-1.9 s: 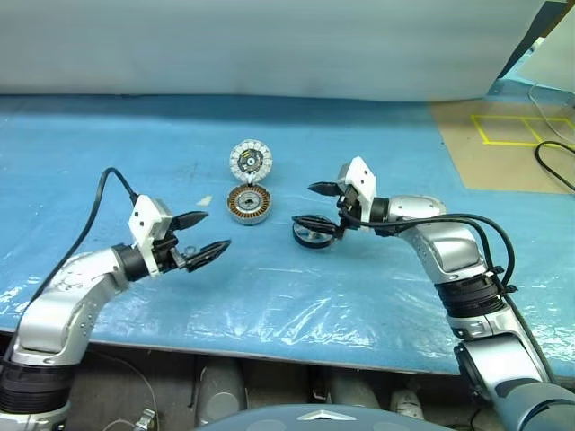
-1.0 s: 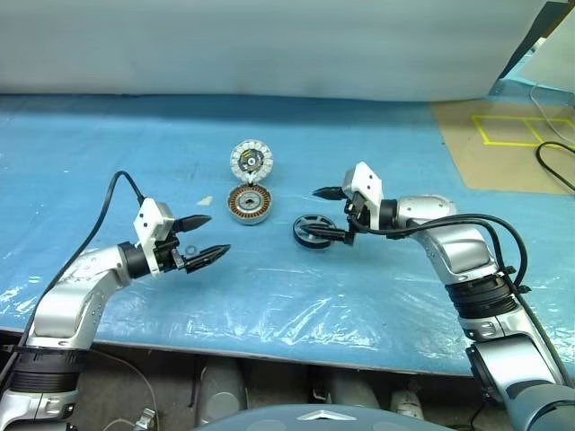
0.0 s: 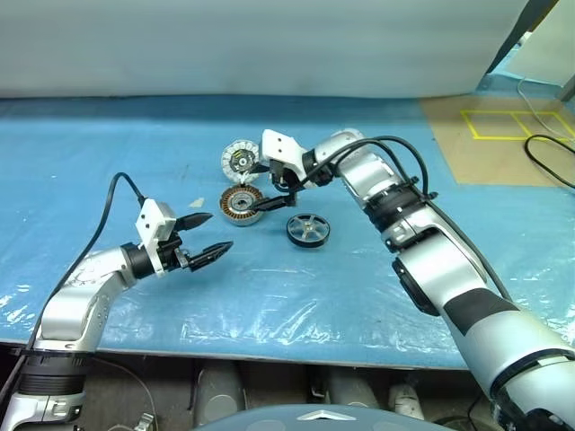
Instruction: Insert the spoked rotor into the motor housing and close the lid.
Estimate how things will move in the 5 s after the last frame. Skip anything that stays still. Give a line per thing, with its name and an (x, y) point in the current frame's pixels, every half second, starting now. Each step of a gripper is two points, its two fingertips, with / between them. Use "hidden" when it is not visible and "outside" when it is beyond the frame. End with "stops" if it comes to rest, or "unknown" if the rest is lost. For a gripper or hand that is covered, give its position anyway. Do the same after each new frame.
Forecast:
motor housing with copper coils: (242, 205) (242, 204) (242, 207) (248, 217) (254, 228) (252, 256) (249, 264) stops
round lid with circuit board: (243, 161) (243, 160) (243, 163) (242, 172) (242, 181) (242, 205) (237, 212) (242, 212) stops
left gripper: (213, 215)/(234, 242) (210, 228)/(234, 254) (210, 230)/(236, 255) (211, 229)/(237, 255) (213, 229)/(238, 254) (211, 226)/(236, 253) (214, 227)/(237, 252) (216, 223)/(239, 250) (207, 222)/(228, 250) (190, 222)/(211, 250) (177, 227)/(195, 249)
right gripper: (247, 171)/(247, 208) (236, 193)/(241, 230) (239, 201)/(244, 232) (246, 212)/(253, 238) (253, 222)/(262, 243) (250, 249)/(260, 269) (244, 257)/(254, 279) (231, 226)/(239, 258) (263, 212)/(264, 242) (297, 198)/(287, 221) (305, 202)/(293, 222)

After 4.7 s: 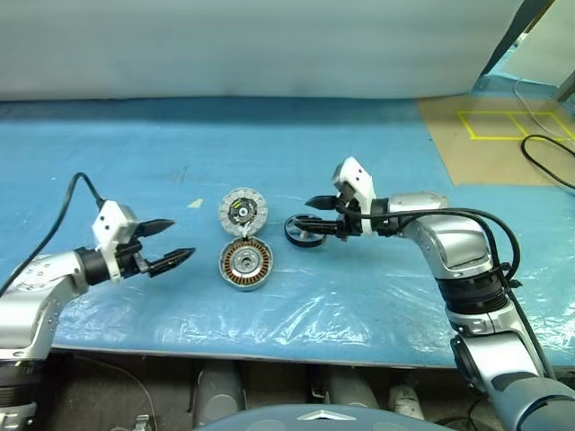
small metal ring bearing: (182, 254) (183, 253) (184, 253) (186, 252) (190, 253) (194, 254) (201, 252) (213, 233) (252, 242) (254, 258) (249, 260)
left gripper: (175, 222)/(196, 249) (178, 231)/(194, 249) (180, 241)/(193, 250) (185, 247)/(193, 252) (189, 247)/(196, 253) (193, 249)/(200, 254) (200, 247)/(206, 253) (212, 229)/(219, 237) (251, 236)/(258, 247) (255, 251)/(261, 264) (249, 253)/(254, 266)
right gripper: (305, 203)/(293, 224) (305, 201)/(293, 221) (306, 199)/(293, 219) (308, 207)/(297, 228) (310, 228)/(306, 254) (310, 243)/(311, 273) (304, 233)/(304, 264) (313, 224)/(310, 255) (322, 224)/(318, 253) (328, 226)/(322, 255) (331, 230)/(323, 258)

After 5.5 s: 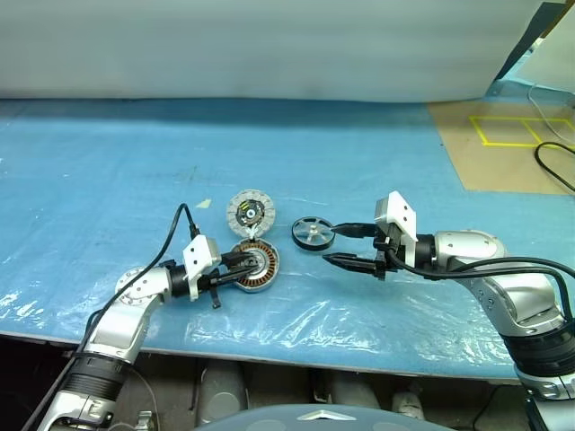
left gripper: (253, 256)/(260, 267) (256, 251)/(261, 263) (259, 248)/(264, 261) (259, 251)/(264, 264) (257, 251)/(261, 264) (255, 250)/(260, 263) (248, 244)/(256, 264) (228, 234)/(240, 252) (214, 252)/(226, 273) stops
right gripper: (330, 229)/(322, 257) (329, 229)/(321, 257) (329, 230)/(320, 257) (330, 230)/(321, 257) (331, 230)/(321, 257) (331, 231)/(321, 258) (328, 231)/(319, 258) (313, 231)/(307, 256) (272, 248)/(272, 253) (256, 254)/(257, 259) (242, 257)/(244, 262)

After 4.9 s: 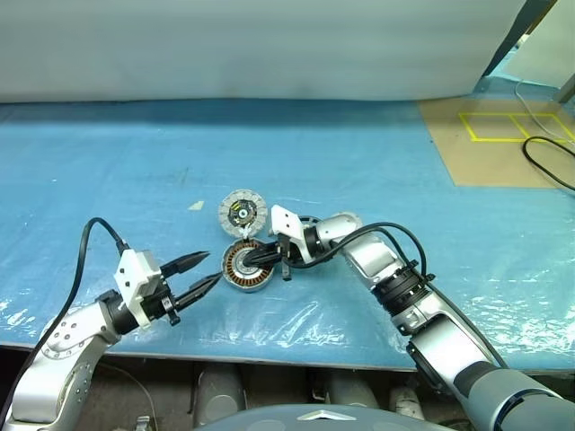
left gripper: (210, 253)/(223, 273) (211, 253)/(224, 273) (211, 252)/(224, 271) (210, 250)/(222, 269) (209, 252)/(221, 270) (209, 249)/(223, 267) (212, 247)/(226, 265) (220, 239)/(234, 257) (230, 242)/(243, 260) stops
right gripper: (243, 260)/(244, 264) (242, 253)/(244, 258) (243, 250)/(246, 254) (242, 247)/(245, 252) (238, 257)/(241, 261) (243, 246)/(245, 251) (252, 229)/(253, 233) (327, 196)/(325, 219) (289, 182)/(296, 218) (299, 199)/(308, 231) (297, 209)/(306, 239)

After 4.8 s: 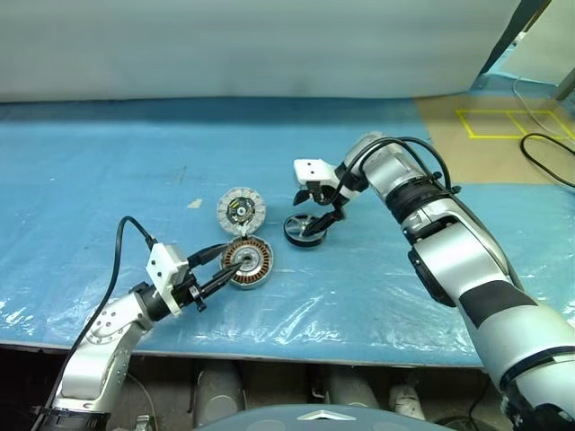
spoked rotor with black rim: (305, 230) (308, 234) (308, 234) (305, 234) (308, 234) (308, 238) (285, 243) (263, 247) (253, 252) (248, 252) (246, 250)
left gripper: (229, 244)/(243, 263) (231, 246)/(244, 265) (232, 247)/(244, 266) (232, 247)/(245, 266) (233, 249)/(245, 268) (234, 251)/(246, 269) (226, 255)/(239, 274) (218, 259)/(231, 279) stops
right gripper: (294, 205)/(303, 236) (301, 215)/(312, 244) (300, 209)/(314, 239) (299, 211)/(309, 232) (304, 222)/(316, 244) (304, 226)/(314, 243) (282, 230)/(292, 248) (260, 235)/(270, 253) (249, 239)/(259, 257) (244, 238)/(255, 257) (243, 237)/(254, 254)

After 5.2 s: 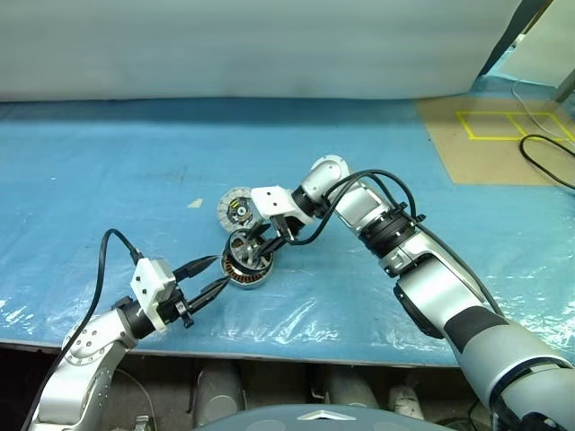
right gripper: (246, 238)/(256, 256) (244, 242)/(254, 260) (241, 243)/(251, 260) (242, 243)/(252, 260) (241, 242)/(255, 265) (237, 238)/(246, 254) (236, 237)/(238, 243) (235, 249)/(239, 254) (241, 249)/(245, 254) (249, 251)/(251, 256) (252, 251)/(255, 256)

